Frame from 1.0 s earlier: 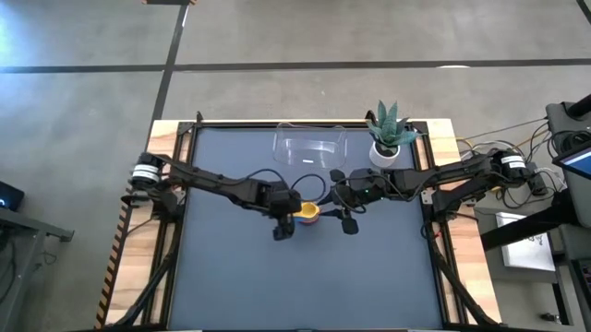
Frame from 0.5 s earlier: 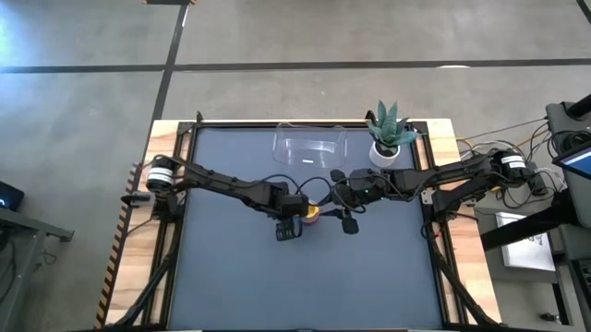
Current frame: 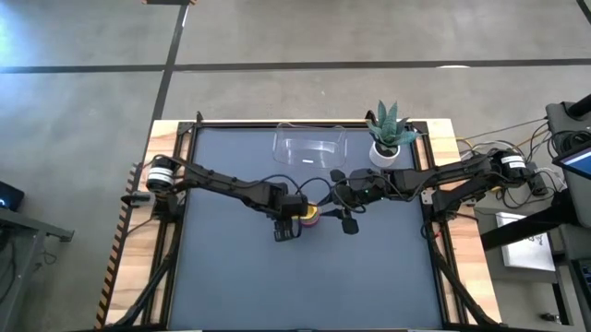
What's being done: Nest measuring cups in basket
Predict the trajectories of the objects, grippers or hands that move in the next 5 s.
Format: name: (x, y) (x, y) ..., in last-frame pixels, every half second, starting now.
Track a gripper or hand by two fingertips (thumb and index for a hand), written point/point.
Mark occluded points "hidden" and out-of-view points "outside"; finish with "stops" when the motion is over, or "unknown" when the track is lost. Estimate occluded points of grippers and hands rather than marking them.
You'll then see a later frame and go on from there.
stack of nested measuring cups: (307, 214) (307, 210) (307, 204) (308, 174) (310, 147) (313, 142) (310, 144) stops
human hand: outside outside outside outside outside (259, 330)/(270, 320) (252, 327)/(266, 313) (251, 326)/(268, 306) outside outside outside
robot's left gripper: (287, 213)/(288, 221) (289, 208)/(290, 215) (288, 202)/(289, 209) (284, 174)/(285, 182) (294, 146)/(294, 153) (299, 139)/(299, 145) (296, 140)/(296, 146) (296, 141)/(296, 150) (292, 133)/(292, 146) (279, 154)/(280, 162) (251, 200)/(251, 201)
robot's right gripper: (319, 213)/(317, 205) (319, 213)/(317, 205) (320, 212)/(318, 204) (328, 204)/(327, 195) (328, 204)/(326, 196) (329, 204)/(328, 195) (329, 202)/(328, 194) (329, 202)/(328, 194) (328, 201)/(328, 193) (342, 201)/(341, 192) (363, 200)/(362, 192)

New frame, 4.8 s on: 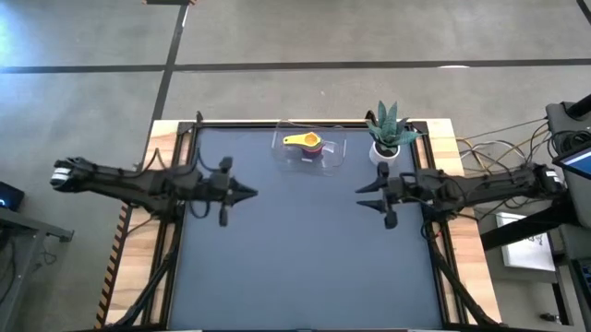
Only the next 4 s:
robot's left gripper: (260, 190)/(260, 190) (245, 205)/(245, 205) (232, 213)/(232, 213) stops
robot's right gripper: (357, 200)/(356, 191) (367, 203)/(366, 195) (377, 197)/(377, 197) stops

